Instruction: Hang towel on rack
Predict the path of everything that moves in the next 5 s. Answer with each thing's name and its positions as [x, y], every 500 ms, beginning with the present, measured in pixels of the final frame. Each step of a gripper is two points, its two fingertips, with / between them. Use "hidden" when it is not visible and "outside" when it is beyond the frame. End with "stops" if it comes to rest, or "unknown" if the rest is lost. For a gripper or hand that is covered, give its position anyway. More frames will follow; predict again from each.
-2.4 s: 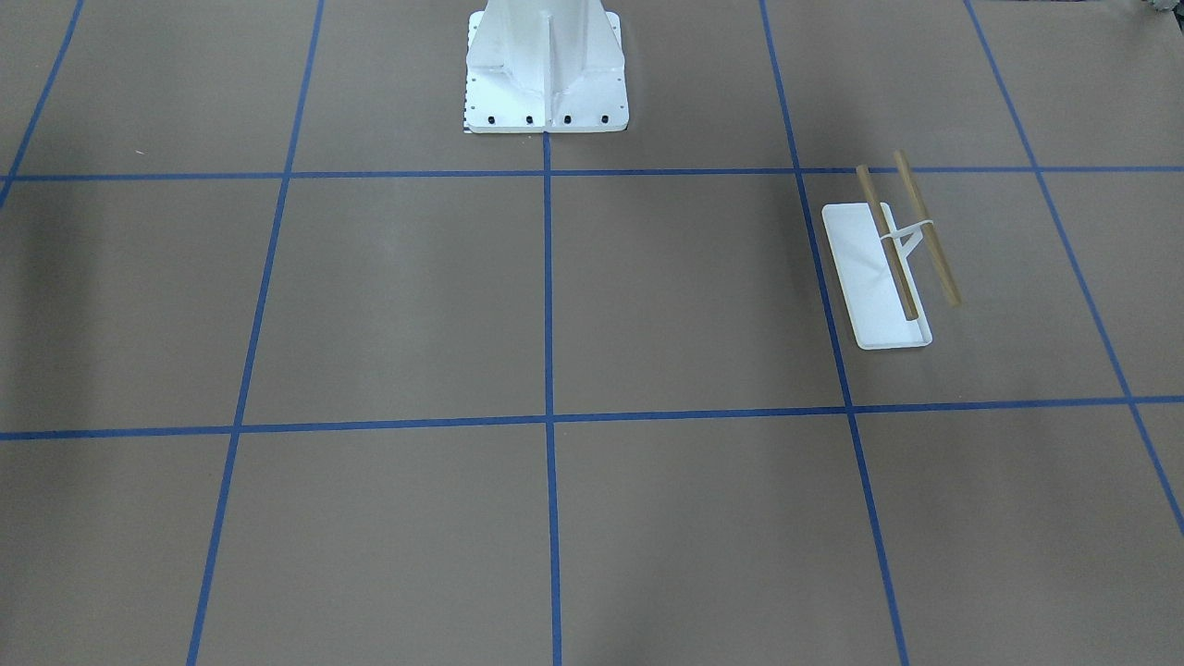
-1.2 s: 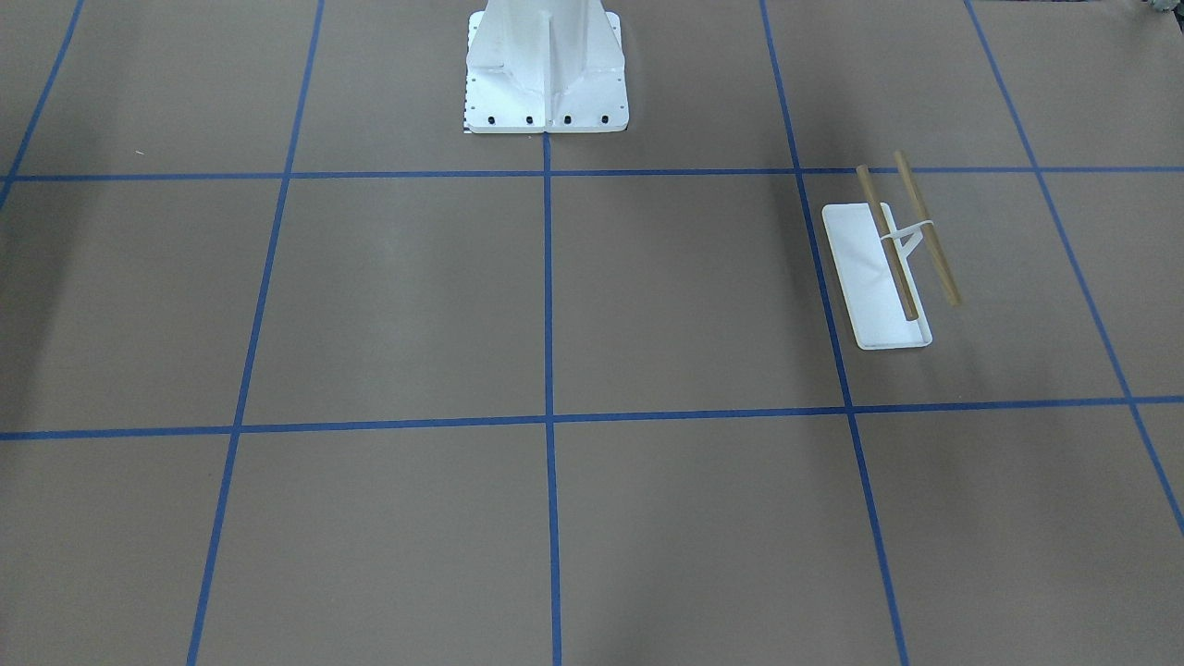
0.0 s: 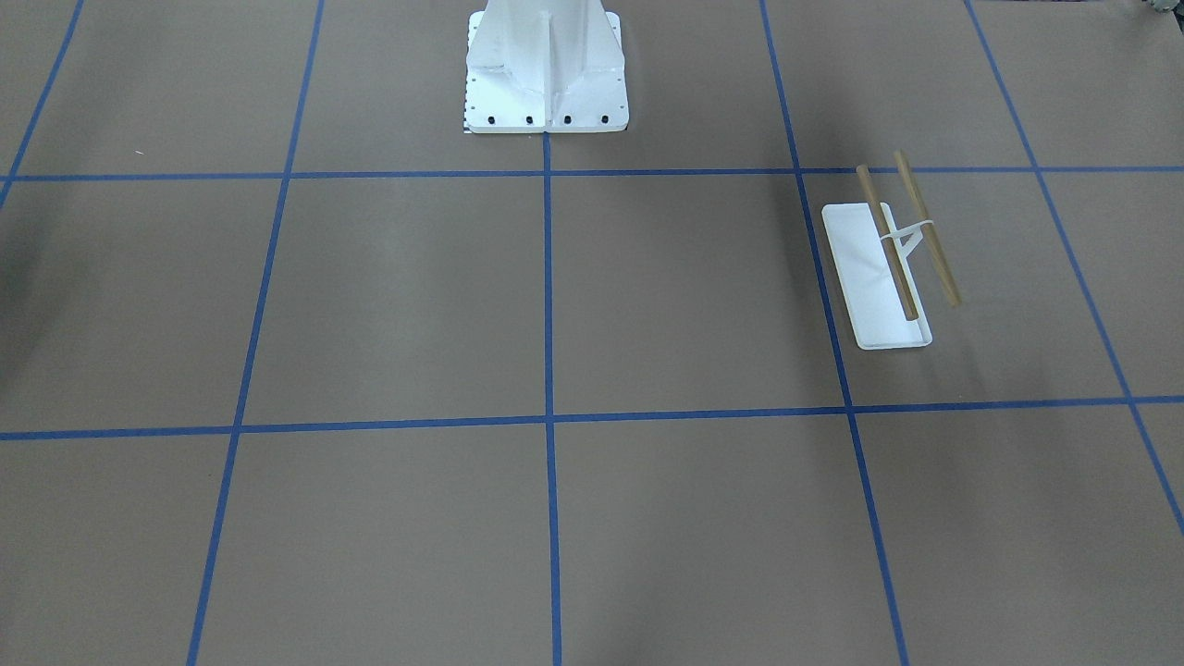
blue and grey towel: hidden hidden hidden hidden hidden [218, 333] [356, 292] [495, 250] [544, 253] [550, 251] [555, 248]
robot's left gripper: outside outside outside outside outside/[1172, 244] [1079, 306]/[1026, 312] [852, 281]/[821, 313] [688, 253]/[689, 306] [639, 223]/[649, 281] [618, 206]/[633, 265] [611, 220]/[621, 262]
robot's right gripper: outside outside outside outside outside [233, 273]/[231, 273] [426, 203]/[424, 203] [500, 199]/[498, 199] [529, 207]/[527, 207] [543, 209]/[541, 209] [552, 199]/[550, 199]

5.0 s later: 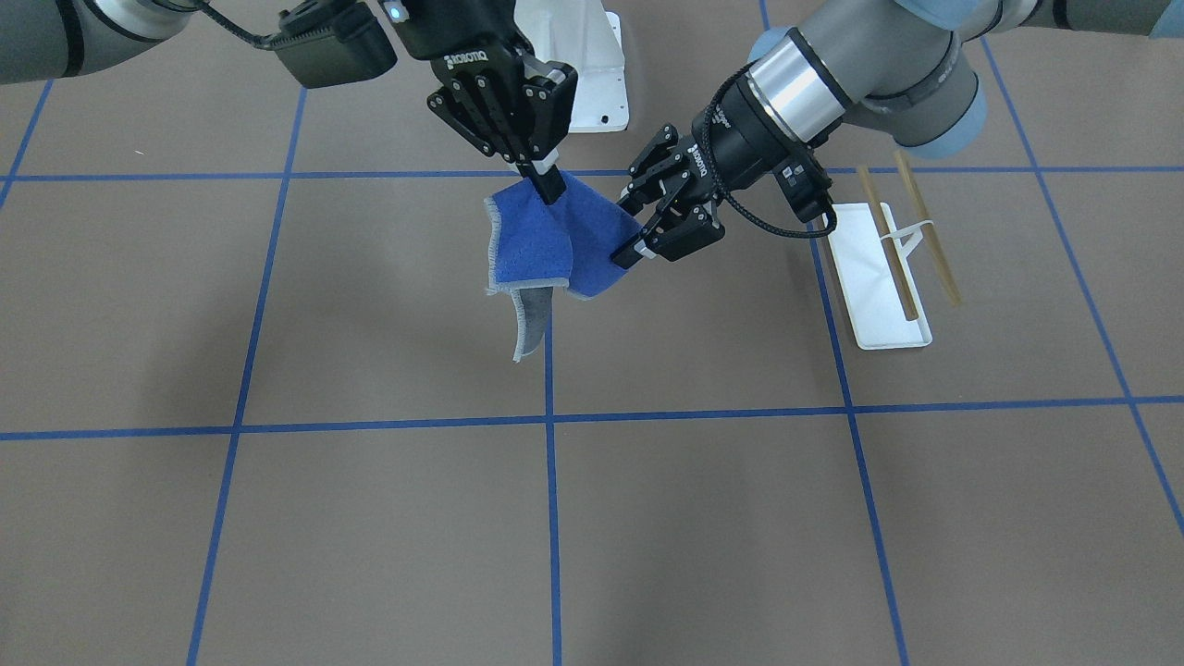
blue and grey towel: [555, 248] [585, 271] [615, 295] [695, 330] [838, 369] [883, 374] [871, 313] [846, 277] [821, 240] [840, 223] [883, 216]
robot's left gripper: [611, 223]/[620, 260] [612, 237]/[612, 238] [617, 245]/[618, 246] [703, 282]/[702, 282] [859, 338]/[858, 338] [898, 350]/[896, 349] [935, 285]/[933, 284] [888, 240]/[887, 240] [820, 208]/[819, 207] [884, 196]/[883, 195] [942, 208]/[942, 207]
robot's right gripper: [552, 199]/[550, 199] [550, 199]/[547, 199] [561, 205]/[509, 203] [542, 205]/[463, 204] [519, 226]/[443, 226] [505, 237]/[432, 238] [453, 253]/[385, 252] [400, 265]/[334, 262] [394, 269]/[328, 266] [395, 267]/[329, 264] [401, 261]/[334, 260]

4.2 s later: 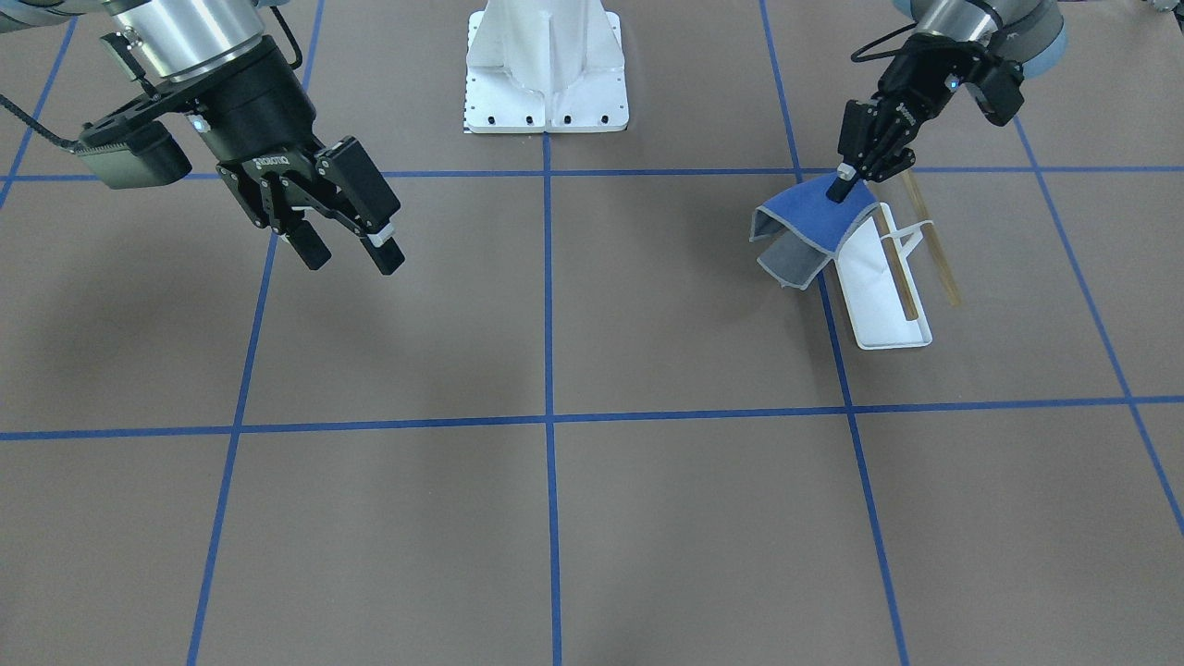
blue and grey towel: [812, 228] [855, 220] [897, 213] [918, 208] [928, 204] [919, 209] [908, 214] [899, 218] stops
robot's left gripper: [833, 202]/[832, 201] [907, 200]/[906, 200] [957, 205]/[956, 205] [977, 204]/[977, 203] [994, 201]/[994, 200] [1007, 204]/[1003, 199] [1017, 207]/[999, 179] [1025, 216]/[1004, 191] [1045, 240]/[1023, 218] [1154, 298]/[1105, 286] outside
robot's right gripper: [394, 269]/[328, 265] [397, 266]/[330, 263] [403, 258]/[336, 257] [406, 254]/[339, 254] [407, 256]/[340, 255] [407, 257]/[341, 256] [406, 258]/[340, 257] [405, 256]/[339, 255] [395, 252]/[329, 252] [289, 262]/[220, 263] [118, 303]/[30, 304]

